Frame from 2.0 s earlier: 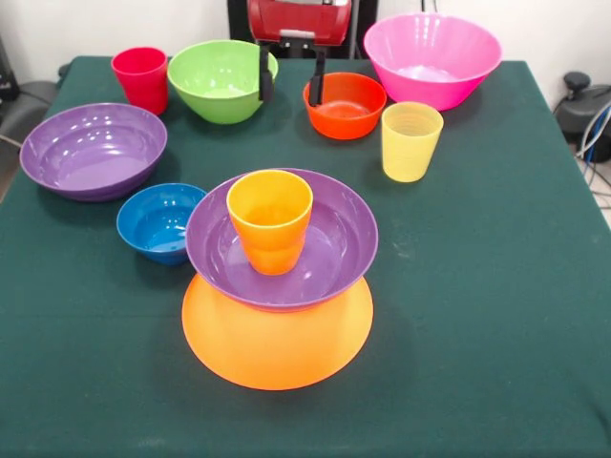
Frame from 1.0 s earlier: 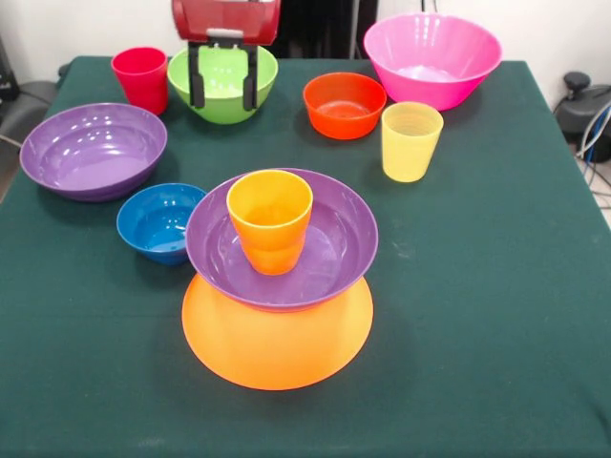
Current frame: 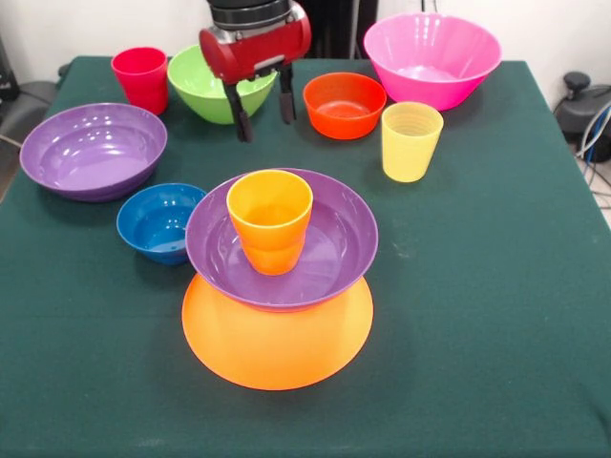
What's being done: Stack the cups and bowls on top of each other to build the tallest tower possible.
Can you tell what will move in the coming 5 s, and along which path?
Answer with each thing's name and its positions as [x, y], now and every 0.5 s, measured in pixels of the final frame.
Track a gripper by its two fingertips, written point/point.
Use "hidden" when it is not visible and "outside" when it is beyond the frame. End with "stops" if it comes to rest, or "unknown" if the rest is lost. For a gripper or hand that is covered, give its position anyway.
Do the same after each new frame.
gripper: [289, 121]/[258, 134] [284, 144]/[254, 160] [257, 180]/[225, 196] [243, 196]/[210, 211] [242, 196]/[210, 211] [229, 173]/[194, 188] [216, 155]/[179, 170] [202, 151]/[167, 165] [193, 157]/[160, 169] [211, 166]/[180, 179] [230, 180]/[199, 193]

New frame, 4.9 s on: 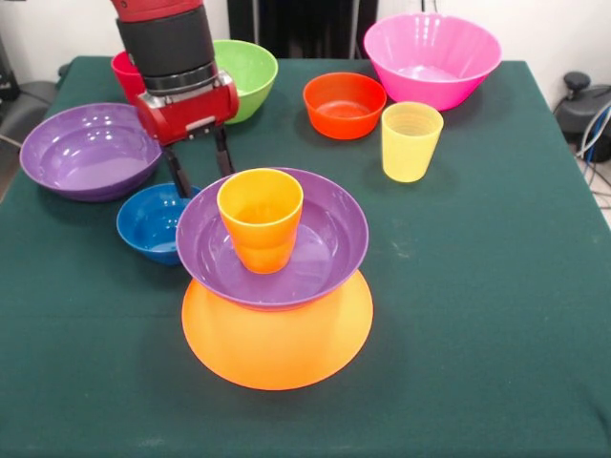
small blue bowl: [164, 223] [167, 220] [176, 206] [160, 194] [160, 206] [189, 198] [207, 196] [218, 188] [215, 178] [197, 178] [195, 177]
gripper: [227, 177]/[197, 190] [228, 187]/[200, 199] [212, 185]/[189, 195] [197, 190]/[197, 190] [208, 186]/[208, 186] [214, 161]/[214, 161] [211, 156]/[211, 156] [215, 167]/[215, 167] [239, 164]/[210, 176] [226, 157]/[197, 168] [206, 142]/[175, 151]

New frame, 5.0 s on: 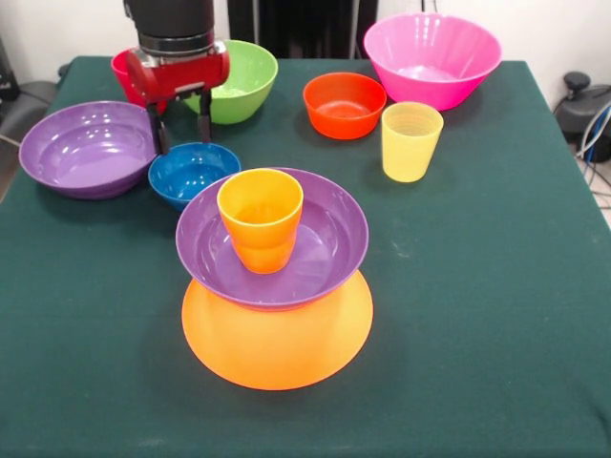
gripper: [206, 141]/[175, 150] [220, 135]/[190, 145] [240, 146]/[210, 155] [260, 159]/[232, 169] [273, 165]/[257, 171] [268, 163]/[268, 163] [265, 161]/[265, 161] [264, 152]/[236, 159] [247, 146]/[219, 151] [236, 152]/[207, 157] [241, 159]/[213, 166]

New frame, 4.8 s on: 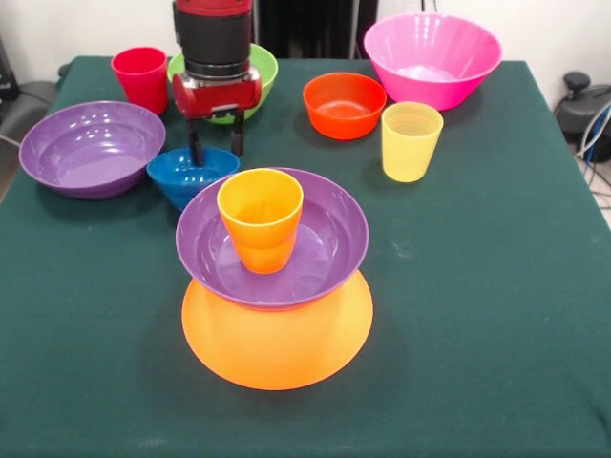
small blue bowl: [193, 179] [200, 163] [192, 177] [187, 182] [189, 185] [200, 181] [195, 182] [190, 183] [185, 185] [185, 181] [189, 179]
gripper: [239, 158]/[210, 164] [239, 168]/[239, 168] [237, 168]/[236, 168] [238, 160]/[207, 165] [252, 170]/[221, 176] [262, 182]/[248, 186] [258, 186]/[258, 186] [253, 180]/[238, 183] [246, 177]/[214, 182] [231, 191]/[198, 196] [238, 196]/[206, 202]

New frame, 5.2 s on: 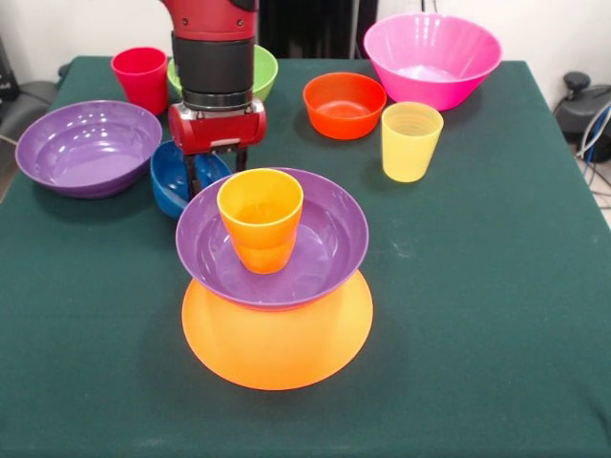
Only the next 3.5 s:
small blue bowl: [191, 179] [181, 186] [176, 189] [176, 189] [175, 189] [165, 190] [164, 180] [188, 133]
gripper: [239, 196]/[207, 202] [236, 194]/[204, 200] [229, 184]/[196, 189] [233, 185]/[201, 190] [241, 184]/[212, 190] [207, 186]/[207, 186] [204, 181]/[204, 181] [223, 137]/[223, 137]

